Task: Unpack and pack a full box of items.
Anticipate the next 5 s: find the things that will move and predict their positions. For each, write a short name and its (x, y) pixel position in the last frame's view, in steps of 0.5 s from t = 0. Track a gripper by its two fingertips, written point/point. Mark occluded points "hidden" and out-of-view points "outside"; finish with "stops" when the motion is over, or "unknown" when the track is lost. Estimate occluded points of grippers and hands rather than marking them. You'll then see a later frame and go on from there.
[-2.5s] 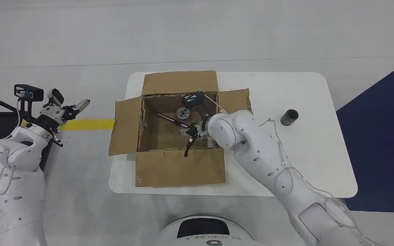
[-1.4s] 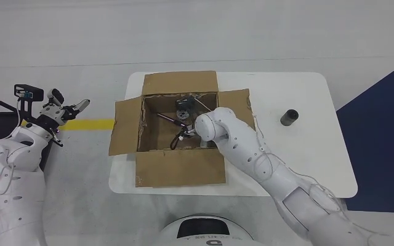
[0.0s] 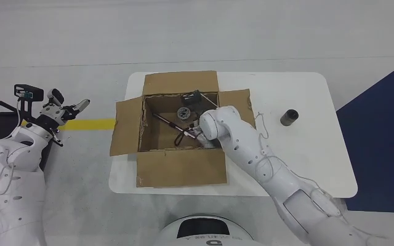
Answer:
white plastic bottle: (203, 137) (206, 138) (207, 138) (205, 129) (226, 114) (256, 103) (290, 105) (320, 113) (317, 119) (309, 122) (306, 123)
robot's right gripper: (195, 123)/(195, 123) (198, 135)/(213, 128) (198, 138)/(210, 131) (195, 124)/(201, 121) (208, 97)/(215, 94) (245, 93)/(252, 90) (319, 91)/(325, 92) (321, 103)/(326, 105) (329, 109)/(335, 112) (318, 111)/(325, 113) (318, 109)/(330, 114)

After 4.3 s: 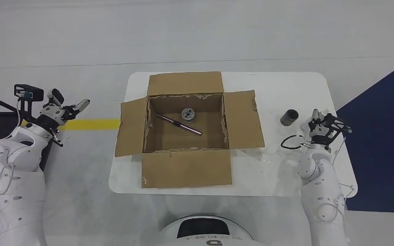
robot's right gripper: (319, 110)/(325, 112) (315, 110)/(327, 115) (319, 107)/(333, 114) (322, 102)/(335, 112) (291, 91)/(307, 97) (267, 97)/(281, 96) (203, 114)/(224, 91) (192, 121)/(212, 94) (182, 122)/(208, 108) (181, 115)/(197, 114) (188, 110)/(202, 111)

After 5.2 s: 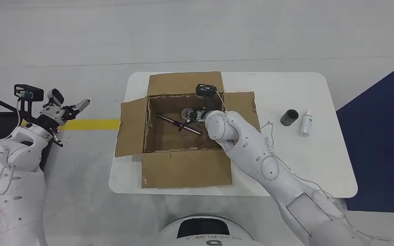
round silver metal part: (188, 114) (185, 115) (179, 115) (209, 101) (242, 92) (268, 110) (291, 132) (289, 135) stops
robot's right gripper: (187, 111)/(201, 111) (186, 112)/(193, 112) (182, 110)/(183, 110) (199, 99)/(200, 99) (256, 92)/(257, 92) (283, 107)/(283, 107) (296, 133)/(296, 133) (294, 135)/(295, 136) (302, 127)/(305, 143) (255, 128)/(270, 124) (251, 130)/(266, 124)

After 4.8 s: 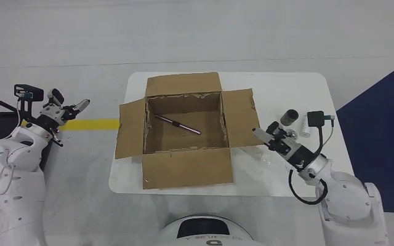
metal rod with black band: (177, 124) (177, 124) hidden hidden (177, 125) (177, 125) (177, 124) (177, 124) (180, 124) (185, 123) (191, 123)
robot's right gripper: (252, 130)/(267, 125) (195, 144)/(223, 113) (164, 134)/(178, 109) (174, 130)/(182, 116) (184, 132)/(190, 122) (189, 127)/(189, 127) (196, 128)/(196, 127) (192, 130)/(195, 125) (194, 131)/(196, 128) (200, 127)/(200, 127) (210, 135)/(210, 135)

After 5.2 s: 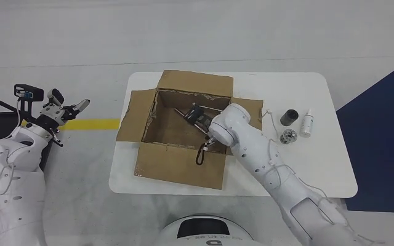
metal rod with black band: (193, 123) (193, 123) (193, 123) (193, 123) (192, 120) (190, 117) (188, 113) (229, 120) (271, 126) (313, 133) (311, 138)
robot's right gripper: (211, 133)/(211, 132) (190, 136)/(211, 114) (185, 131)/(207, 109) (186, 125)/(195, 115) (191, 122)/(192, 121) (182, 117)/(182, 117) (183, 109)/(184, 108) (219, 93)/(219, 93) (276, 107)/(276, 106) (313, 130)/(313, 130) (314, 143)/(314, 143)

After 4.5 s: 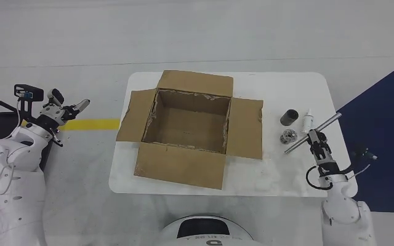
metal rod with black band: (313, 133) (311, 138) (309, 144) (309, 148) (307, 150) (298, 144) (294, 140) (292, 138) stops
robot's right gripper: (313, 130)/(313, 130) (314, 143)/(314, 143) (311, 147)/(311, 147) (311, 145)/(311, 145) (310, 147)/(310, 147) (307, 145)/(307, 148) (308, 142)/(310, 149) (302, 132)/(309, 147) stops

